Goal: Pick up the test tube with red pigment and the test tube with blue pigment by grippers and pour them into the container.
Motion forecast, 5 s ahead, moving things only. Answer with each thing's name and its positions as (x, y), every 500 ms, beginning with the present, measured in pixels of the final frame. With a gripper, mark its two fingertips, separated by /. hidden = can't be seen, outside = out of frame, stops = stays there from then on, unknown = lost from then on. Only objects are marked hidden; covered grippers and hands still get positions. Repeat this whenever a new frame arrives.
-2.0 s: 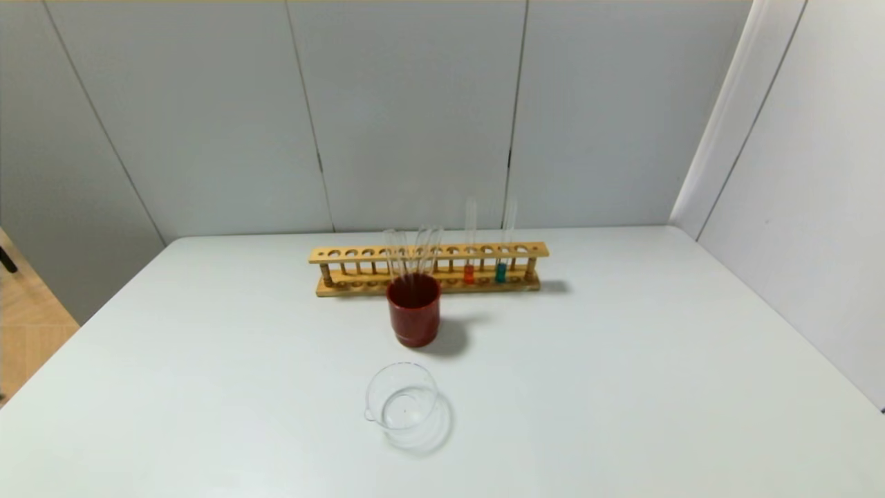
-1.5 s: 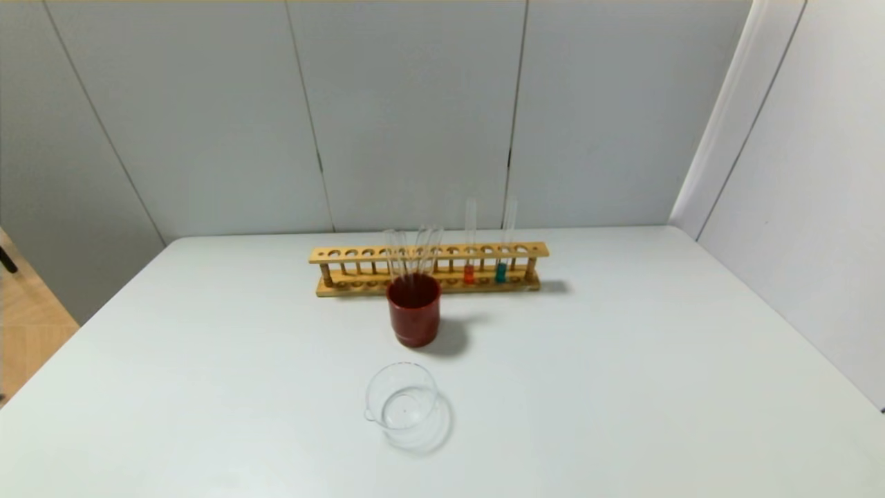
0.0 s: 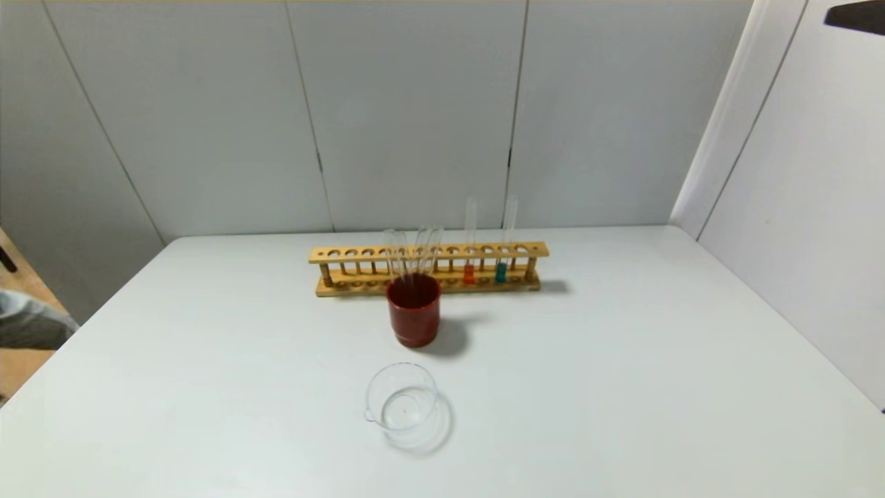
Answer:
test tube with blue pigment: (506, 241) (506, 241) (506, 241) (506, 241) (506, 241) (506, 241) (506, 241) (506, 240) (506, 239) (506, 235) (513, 217)
robot's right gripper: outside (672, 73)/(742, 77) (574, 139)/(632, 137) (516, 190)/(567, 183) (499, 217)/(548, 207) (494, 217)/(541, 208) (490, 219)/(537, 210) (487, 226)/(528, 216) (503, 222)/(513, 220) (504, 218)/(510, 217) (508, 203)/(515, 201)

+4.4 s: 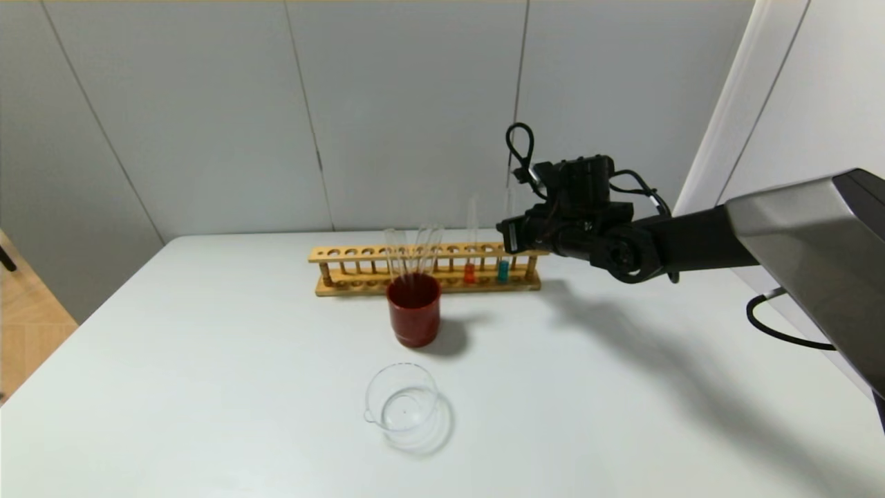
test tube with blue pigment: (506, 238) (509, 223) (528, 190) (538, 159) (553, 133) (590, 112) (649, 109) (678, 146) (635, 212) (591, 262) (548, 295)
robot's right gripper: (504, 218)/(510, 217) (507, 208)/(514, 206) (519, 173)/(526, 172) (535, 132)/(542, 130) (545, 111)/(553, 110) (579, 90)/(588, 89) (642, 76)/(653, 75) (677, 111)/(688, 109) (623, 188)/(633, 184) (587, 238)/(597, 233) (541, 267)/(550, 261)

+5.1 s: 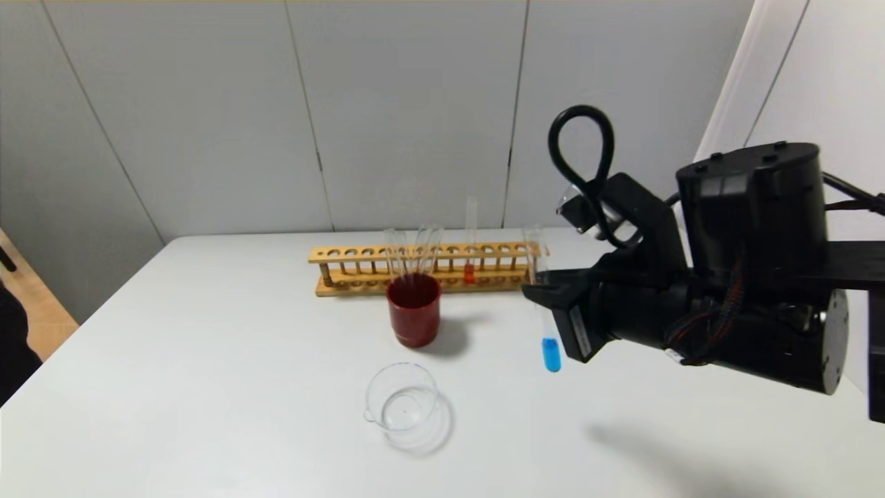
test tube with blue pigment: (542, 299) (514, 335) (497, 353) (493, 353) (490, 347) (489, 346) (489, 347) (487, 346) (482, 344) (477, 340) (472, 336)
robot's right gripper: (536, 272)/(545, 266) (499, 316)/(507, 309) (478, 340)/(485, 331) (476, 342)/(482, 332) (477, 328)/(481, 318) (471, 336)/(475, 325) (480, 330)/(483, 319) (476, 333)/(478, 321) (463, 342)/(463, 331) (464, 342)/(463, 331) (459, 336)/(457, 325)

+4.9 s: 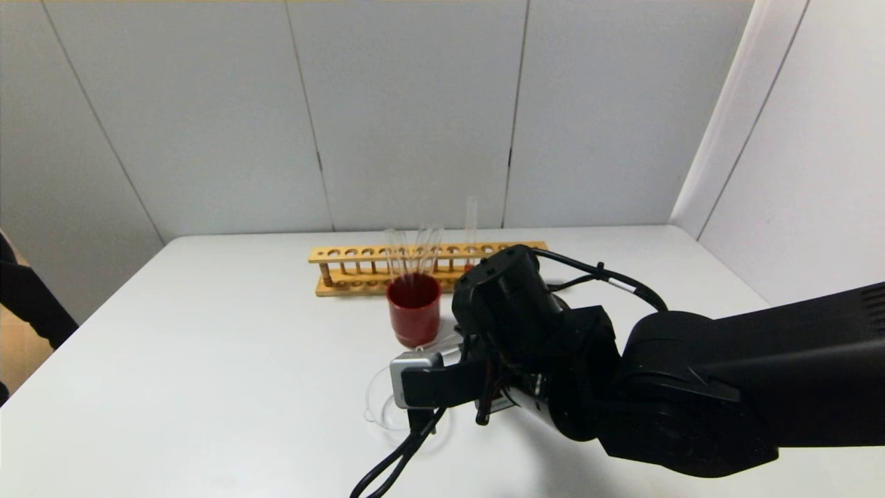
test tube with blue pigment: (473, 338) (471, 335) (468, 337) (465, 338) (460, 338) (456, 339) (452, 339) (449, 338) (449, 337) (446, 333) (444, 329)
robot's right gripper: (462, 338)/(460, 327) (458, 338)/(456, 328) (454, 345)/(451, 335) (454, 349)/(451, 339) (453, 348)/(449, 338) (442, 349)/(437, 339) (447, 352)/(441, 343) (445, 345)/(439, 337) (447, 345)/(441, 336) (441, 341)/(435, 333) (437, 344)/(431, 335)

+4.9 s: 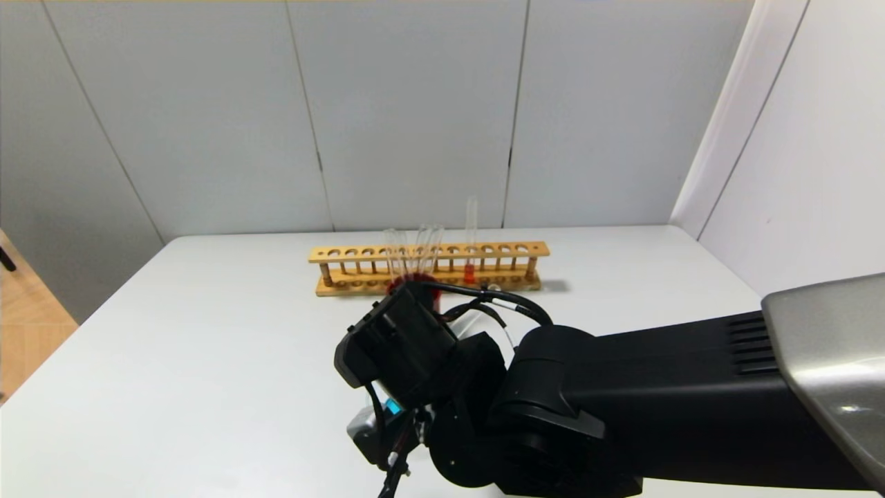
robot's right gripper: (437, 344)/(430, 336) (437, 345)/(430, 336) (434, 345)/(427, 337) (434, 343)/(427, 335) (435, 345)/(428, 337) (439, 343)/(432, 336) (437, 342)/(429, 334) (436, 342)/(429, 335) (428, 320)/(423, 311) (429, 321)/(429, 310) (425, 294)/(431, 284)

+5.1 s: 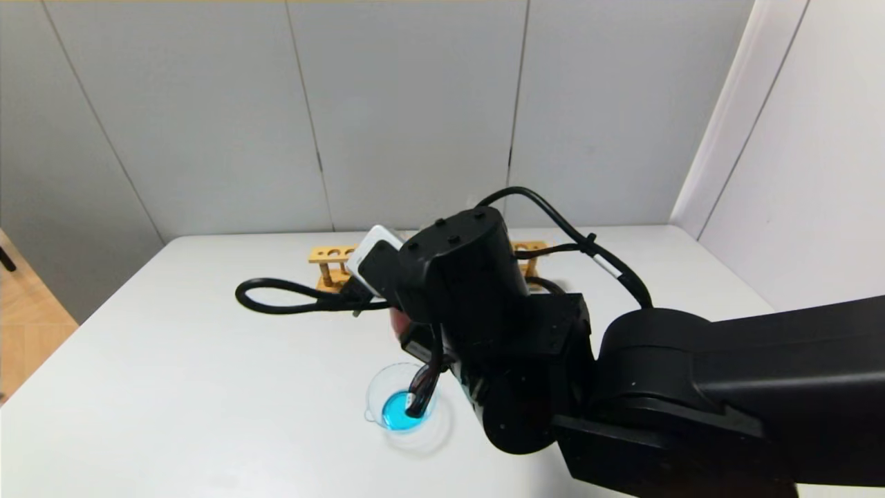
robot's right gripper: (429, 281)/(436, 272) (434, 250)/(445, 245) (439, 234)/(451, 232) (444, 232)/(455, 231) (440, 220)/(452, 219) (437, 211)/(447, 210) (419, 221)/(429, 220) (410, 240)/(420, 238) (407, 259)/(416, 257) (407, 273)/(416, 271) (395, 282)/(422, 273)

